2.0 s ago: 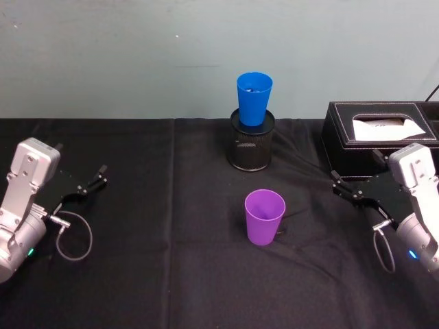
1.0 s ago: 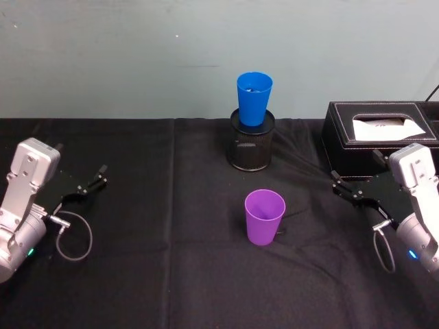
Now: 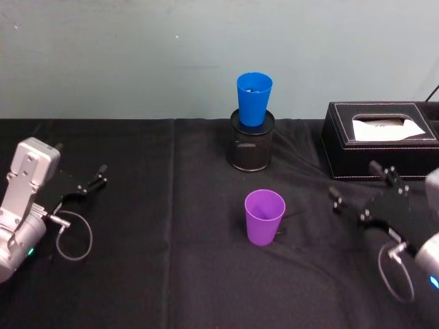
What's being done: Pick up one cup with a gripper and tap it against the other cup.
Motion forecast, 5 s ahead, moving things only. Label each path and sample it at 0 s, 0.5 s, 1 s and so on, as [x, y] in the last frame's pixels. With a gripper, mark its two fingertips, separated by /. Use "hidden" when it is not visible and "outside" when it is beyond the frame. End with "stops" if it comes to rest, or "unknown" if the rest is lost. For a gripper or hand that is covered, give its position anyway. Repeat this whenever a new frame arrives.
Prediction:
purple plastic cup: [264, 217] [264, 217] [264, 217] [264, 217] [263, 215] [263, 215] [263, 214] [263, 210] [267, 191] [270, 178] [273, 164]
robot's right gripper: [332, 190]/[371, 165] [301, 245]/[333, 213] [278, 249]/[308, 216] [257, 238]/[286, 208] [246, 224]/[276, 196] [243, 218]/[273, 192] [243, 217]/[272, 192] [246, 214]/[268, 194] [250, 184]/[273, 165] [255, 158]/[280, 139] [255, 158]/[280, 139]

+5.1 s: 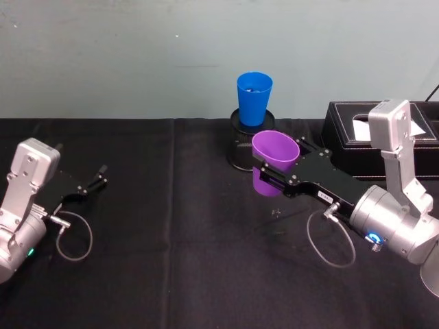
purple plastic cup: [274, 162] [274, 162] [274, 162] [274, 162] [274, 162] [274, 162] [269, 150] [259, 133] [257, 118] [255, 114] [253, 108]
robot's right gripper: [255, 158]/[280, 139] [255, 158]/[280, 139] [255, 158]/[280, 139] [255, 158]/[280, 139] [255, 158]/[280, 139] [255, 158]/[280, 139] [250, 146]/[276, 130] [242, 127]/[267, 113] [240, 112]/[265, 99] [238, 109]/[262, 96] [237, 101]/[262, 89]

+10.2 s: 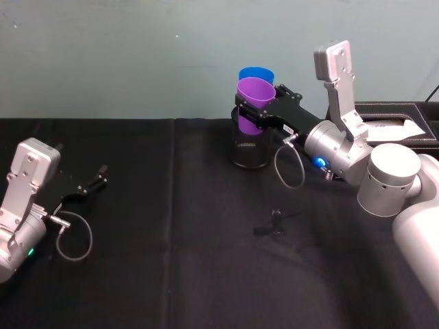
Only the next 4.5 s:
purple plastic cup: [254, 105] [261, 132] [267, 160] [272, 188] [272, 205] [271, 209] [271, 214] [270, 217] stops
robot's right gripper: [238, 98]/[262, 86] [237, 109]/[261, 95] [248, 147]/[272, 130] [255, 191]/[278, 172] [255, 204]/[278, 185] [254, 209]/[278, 190] [254, 208]/[279, 189] [251, 212]/[283, 187] [264, 185]/[299, 162] [306, 175]/[348, 162]

